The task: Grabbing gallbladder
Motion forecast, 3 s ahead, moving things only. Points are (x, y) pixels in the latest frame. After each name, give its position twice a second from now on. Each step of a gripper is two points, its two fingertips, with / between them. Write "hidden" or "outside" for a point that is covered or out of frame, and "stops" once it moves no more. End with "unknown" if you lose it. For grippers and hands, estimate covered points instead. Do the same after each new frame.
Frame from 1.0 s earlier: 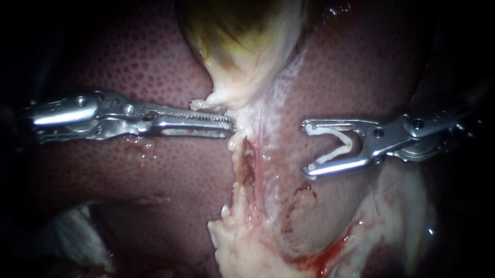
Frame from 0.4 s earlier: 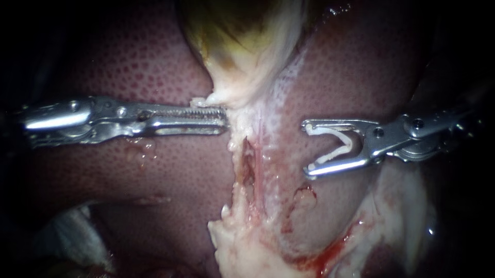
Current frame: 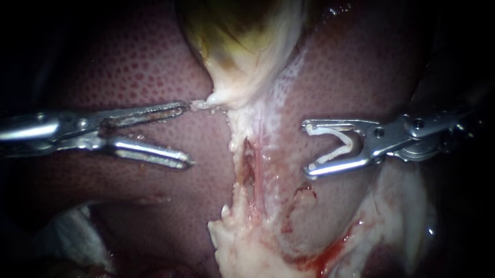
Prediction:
left gripper: (189, 106)/(193, 163) (177, 91)/(183, 144) (195, 94)/(198, 128) (213, 96)/(213, 112) (211, 93)/(211, 101) (182, 79)/(181, 88) (177, 78)/(176, 86)

